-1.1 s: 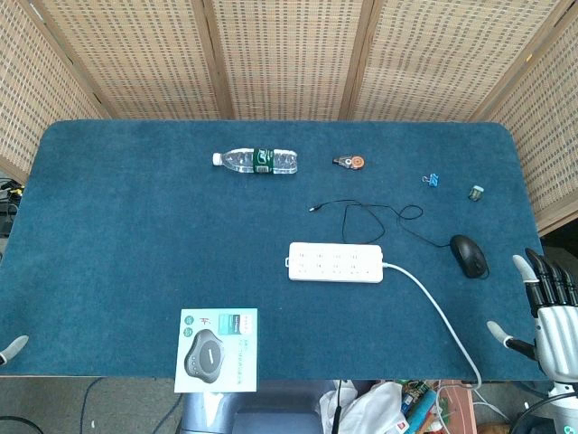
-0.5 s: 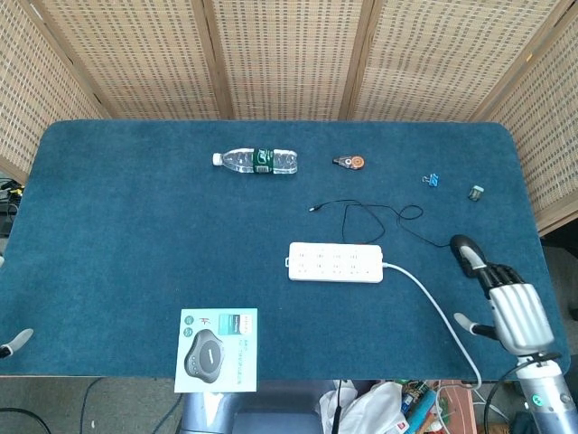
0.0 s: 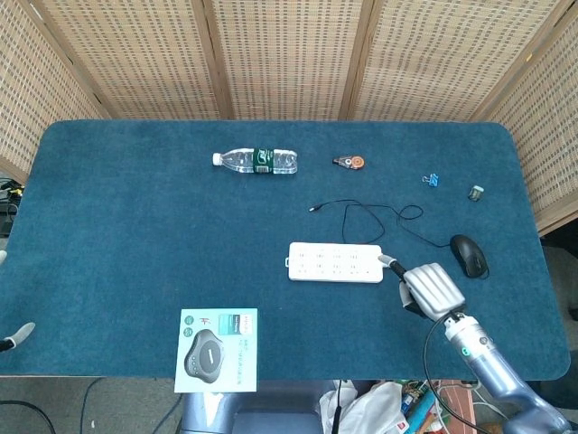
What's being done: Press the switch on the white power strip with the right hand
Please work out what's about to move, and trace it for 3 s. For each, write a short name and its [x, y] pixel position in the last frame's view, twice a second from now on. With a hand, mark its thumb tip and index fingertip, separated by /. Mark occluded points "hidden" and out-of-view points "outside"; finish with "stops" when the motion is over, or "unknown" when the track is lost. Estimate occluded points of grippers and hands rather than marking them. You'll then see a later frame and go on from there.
right robot hand: [402, 284]/[380, 258] [386, 277]/[368, 259] [380, 278]/[364, 261] [382, 279]/[366, 263] [381, 278]/[366, 263] [383, 279]/[369, 260] [395, 280]/[383, 242]

